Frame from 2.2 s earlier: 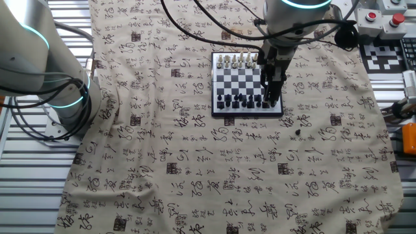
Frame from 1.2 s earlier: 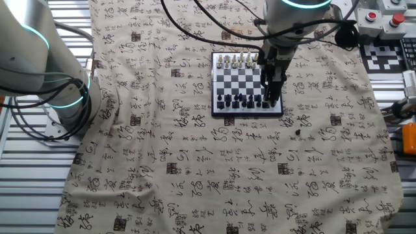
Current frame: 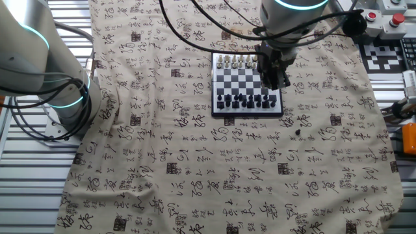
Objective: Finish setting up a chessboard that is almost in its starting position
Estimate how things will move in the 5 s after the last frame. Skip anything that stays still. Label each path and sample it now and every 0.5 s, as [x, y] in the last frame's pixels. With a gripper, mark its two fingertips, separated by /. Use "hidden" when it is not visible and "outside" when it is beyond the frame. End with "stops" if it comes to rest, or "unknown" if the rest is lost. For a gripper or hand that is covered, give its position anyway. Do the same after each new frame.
gripper: [265, 84]/[265, 84] [273, 87]/[273, 87] [302, 112]/[302, 112] [310, 119]/[310, 119] [309, 118]/[309, 118] [308, 117]/[308, 117] [307, 121]/[308, 123] [305, 124]/[308, 132] [301, 125]/[303, 132] [297, 127]/[299, 133] [297, 127]/[299, 133]

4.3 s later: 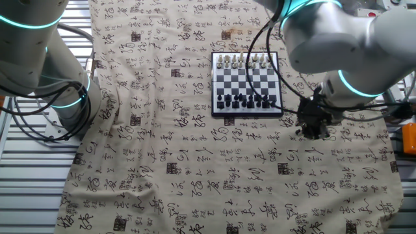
black chess pawn: [298, 133] [298, 130] [299, 128] [300, 124] [298, 109] [291, 93] [283, 89] [277, 92] [271, 95] stops
gripper: [298, 126]/[301, 133] [297, 127]/[299, 133] [297, 129]/[298, 131] [301, 122]/[301, 124] [300, 99]/[300, 100] [292, 83]/[292, 84] [282, 87]/[282, 88] [272, 91]/[273, 93] stops

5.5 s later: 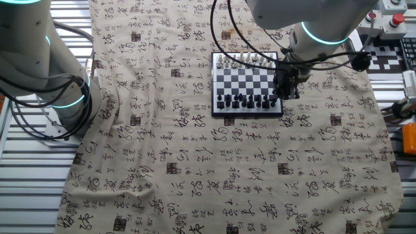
gripper: [276, 93]/[276, 95] [275, 94]/[276, 95] [275, 94]/[275, 95] [274, 94]/[274, 96] [274, 94]/[274, 96] [274, 94]/[274, 95] [274, 94]/[274, 95] [273, 92]/[275, 98] [273, 91]/[275, 97] [273, 88]/[275, 93] [276, 83]/[276, 83]

